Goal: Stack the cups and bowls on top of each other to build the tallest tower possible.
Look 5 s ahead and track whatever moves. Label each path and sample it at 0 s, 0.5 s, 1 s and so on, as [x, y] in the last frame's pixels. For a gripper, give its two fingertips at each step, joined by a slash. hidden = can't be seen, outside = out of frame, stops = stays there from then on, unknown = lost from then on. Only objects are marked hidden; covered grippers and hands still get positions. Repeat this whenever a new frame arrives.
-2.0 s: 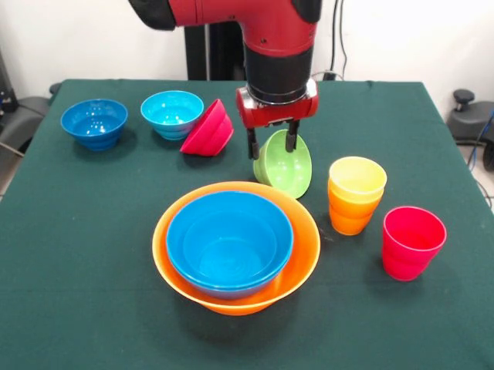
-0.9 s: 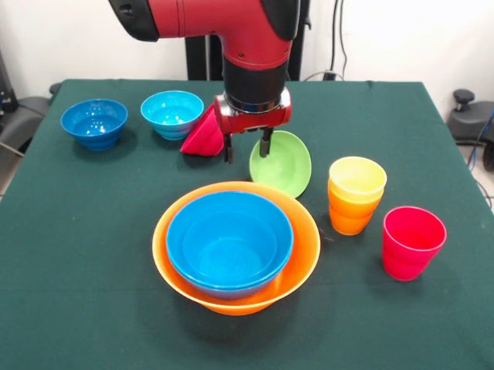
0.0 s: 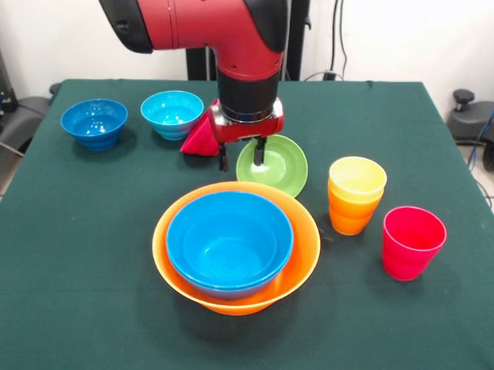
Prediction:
small green bowl: [272, 167] [264, 150] [281, 156] [269, 153] [259, 132] [267, 119] [252, 131] [228, 141] [214, 159] [211, 174] [221, 182]
gripper: [261, 165]/[236, 169] [266, 167]/[242, 172] [263, 169]/[260, 170] [248, 160]/[248, 160] [234, 137]/[234, 137] [238, 128]/[238, 128] [223, 138]/[223, 138] [196, 150]/[196, 150] [178, 167]/[178, 167] [174, 183]/[174, 183] [181, 194]/[181, 194]

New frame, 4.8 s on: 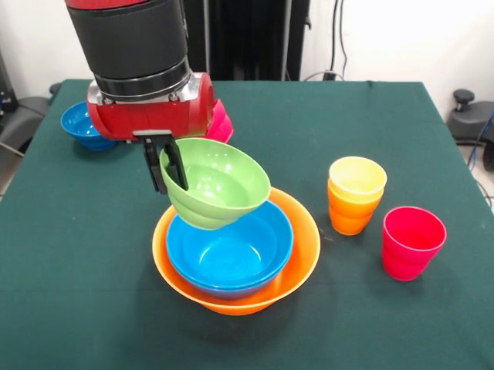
small green bowl: [214, 182] [231, 183] [214, 235] [226, 241] [230, 240] stops
gripper: [177, 192]/[177, 192] [191, 193]/[191, 193] [202, 193]/[192, 194] [216, 192]/[175, 194] [216, 192]/[175, 193] [206, 141]/[166, 144] [225, 86]/[189, 89] [247, 67]/[213, 71] [239, 84]/[207, 86] [236, 104]/[206, 107] [235, 115]/[206, 119]

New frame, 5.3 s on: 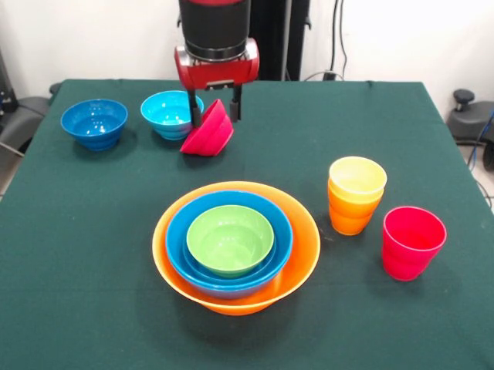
gripper: [236, 121]/[208, 126] [244, 139]/[218, 145] [246, 142]/[221, 147] [225, 108]/[196, 113] [216, 91]/[186, 95] [222, 82]/[193, 85] [233, 76]/[206, 80] [237, 87]/[212, 92] [235, 97]/[212, 103] [243, 112]/[220, 119] [248, 120]/[226, 128]

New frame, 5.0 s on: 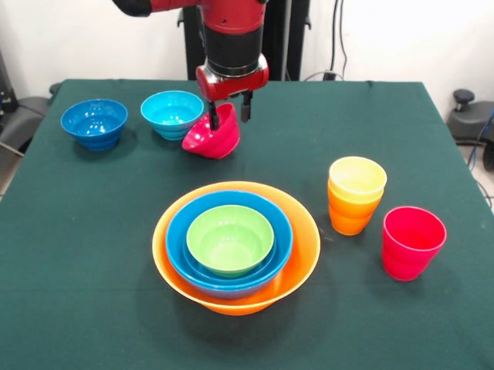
small pink bowl: [213, 133] [209, 137] [200, 143] [197, 148] [187, 145] [177, 139] [168, 133] [159, 128] [141, 129] [132, 139] [167, 152]
gripper: [249, 122]/[227, 129] [248, 134]/[234, 139] [237, 141]/[237, 141] [235, 144]/[235, 144] [226, 140]/[226, 140] [217, 137]/[217, 137] [210, 128]/[210, 128] [199, 124]/[199, 124] [178, 130]/[178, 130] [175, 140]/[175, 140] [222, 153]/[222, 153]

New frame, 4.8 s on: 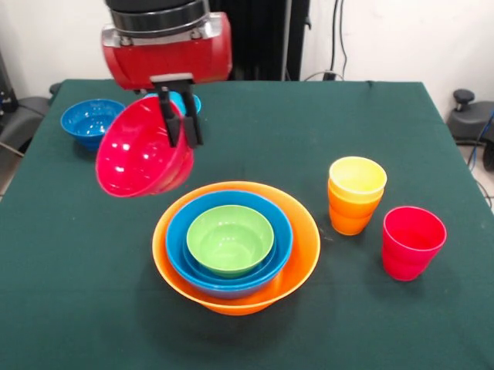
small pink bowl: [144, 148] [201, 158] [201, 157] [198, 156] [192, 157] [202, 158] [210, 159] [211, 163] [209, 174] [223, 221] [228, 234]
gripper: [191, 147]/[191, 147] [255, 156]/[255, 156] [264, 156]/[264, 156] [249, 155]/[249, 155] [241, 158]/[241, 158] [246, 158]/[246, 158] [262, 159]/[262, 159] [261, 163]/[261, 163] [257, 174]/[257, 174] [278, 186]/[246, 190] [278, 186]/[246, 189]

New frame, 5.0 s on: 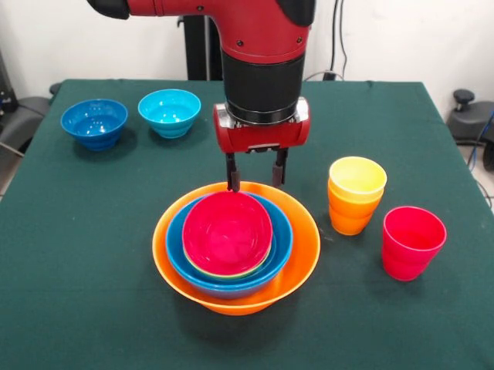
gripper: [278, 186]/[246, 189] [267, 158]/[234, 162] [176, 95]/[142, 96] [137, 67]/[104, 67] [197, 72]/[162, 74] [289, 78]/[254, 83] [352, 114]/[319, 121] [340, 157]/[310, 163] [312, 174]/[284, 178] [309, 176]/[281, 180] [323, 166]/[290, 170]

